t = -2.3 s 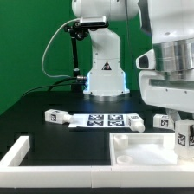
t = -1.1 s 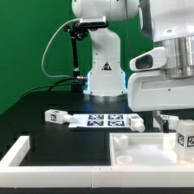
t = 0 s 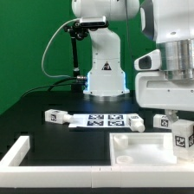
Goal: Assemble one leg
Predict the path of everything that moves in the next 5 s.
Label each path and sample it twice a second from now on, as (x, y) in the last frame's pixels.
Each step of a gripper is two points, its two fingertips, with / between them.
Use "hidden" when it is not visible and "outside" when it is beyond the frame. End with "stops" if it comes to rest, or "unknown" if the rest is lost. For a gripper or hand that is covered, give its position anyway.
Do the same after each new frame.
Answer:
gripper: (182, 133)/outside (191, 134)/outside (173, 133)/outside (169, 135)/outside (177, 134)/outside (181, 131)/outside (187, 130)/outside (170, 132)/outside (171, 134)/outside (180, 134)/outside (183, 134)/outside

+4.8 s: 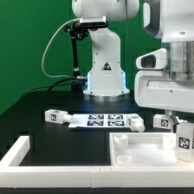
gripper: (181, 134)/outside (187, 134)/outside (177, 135)/outside (171, 137)/outside (180, 137)/outside (181, 136)/outside (186, 135)/(192, 140) (179, 136)/outside (175, 139)/outside (181, 140)/outside (184, 139)/outside

